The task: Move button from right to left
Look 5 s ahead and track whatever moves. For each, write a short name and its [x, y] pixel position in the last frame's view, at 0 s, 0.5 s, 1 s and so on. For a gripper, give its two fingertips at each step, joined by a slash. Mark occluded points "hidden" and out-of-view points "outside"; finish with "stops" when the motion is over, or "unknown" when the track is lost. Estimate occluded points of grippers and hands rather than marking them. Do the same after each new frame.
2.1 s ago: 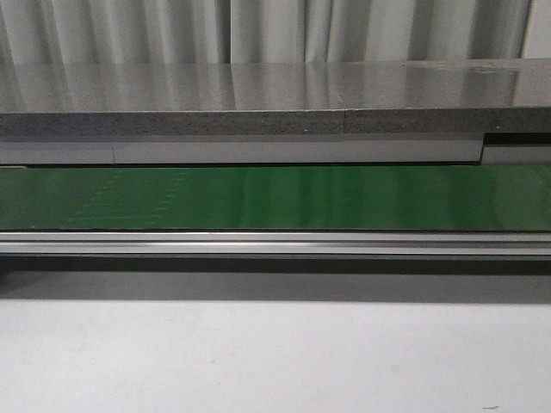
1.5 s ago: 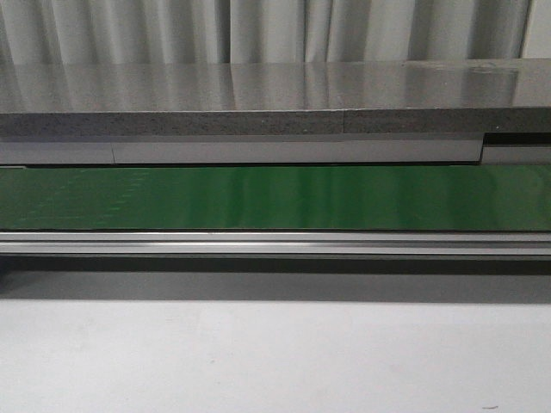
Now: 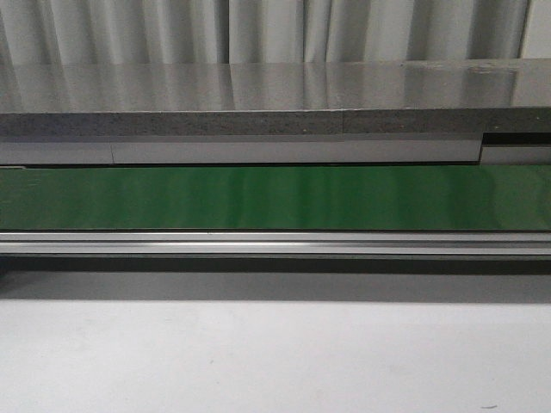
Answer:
black push button with yellow cap: hidden hidden [549, 168] [537, 171] [512, 176] [474, 176] [435, 176] [396, 176] [357, 176] [319, 176] [282, 176]

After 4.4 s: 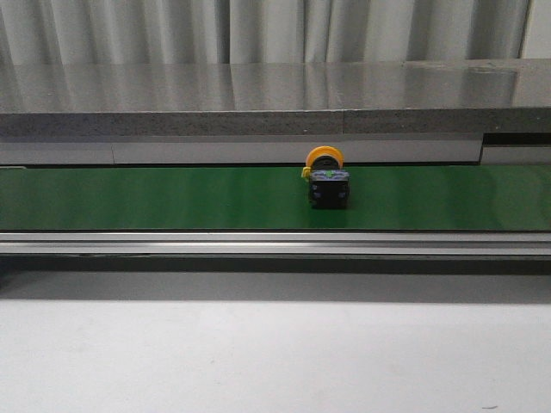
black push button with yellow cap: [326, 176] [289, 176] [252, 176] [214, 177] [177, 177] [139, 178] [109, 177] [91, 176] hidden hidden hidden
black gripper: outside outside outside outside [58, 102]/[82, 104] [64, 145]/[122, 145] [67, 177]/[134, 174] [67, 190]/[105, 186] outside outside outside

